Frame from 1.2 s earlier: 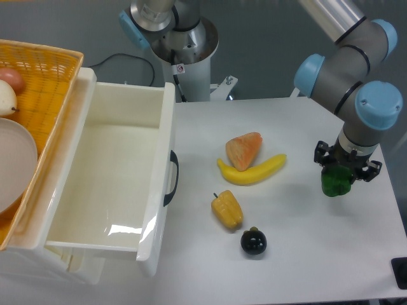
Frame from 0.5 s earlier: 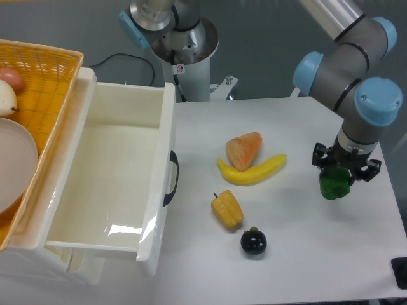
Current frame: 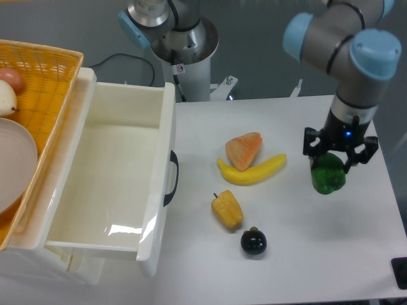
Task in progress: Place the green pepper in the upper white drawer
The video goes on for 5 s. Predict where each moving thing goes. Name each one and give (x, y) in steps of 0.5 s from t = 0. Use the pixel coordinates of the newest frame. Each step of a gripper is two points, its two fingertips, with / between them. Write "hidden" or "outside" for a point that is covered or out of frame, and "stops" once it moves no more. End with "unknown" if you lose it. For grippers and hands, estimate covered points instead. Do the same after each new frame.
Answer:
green bell pepper: (328, 173) (296, 162) (244, 149) (199, 142) (162, 149) (130, 157) (119, 167) (118, 173) (116, 176) stops
gripper: (338, 168)/(325, 166) (306, 155)/(293, 155) (249, 143)/(235, 141) (208, 136)/(194, 133) (171, 142)/(157, 138) (140, 155)/(127, 150) (133, 167)/(120, 161) (132, 173)/(119, 167) (131, 177)/(115, 169) (134, 180)/(109, 168) (137, 181)/(109, 167)

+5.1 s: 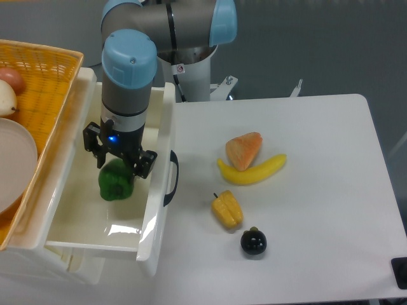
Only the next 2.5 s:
green bell pepper: (116, 179) (126, 188) stops
gripper: (137, 181)/(108, 167) (140, 182)/(105, 166) (143, 182)/(105, 165) (186, 175)/(143, 161) (275, 173)/(232, 166) (330, 173)/(291, 169)

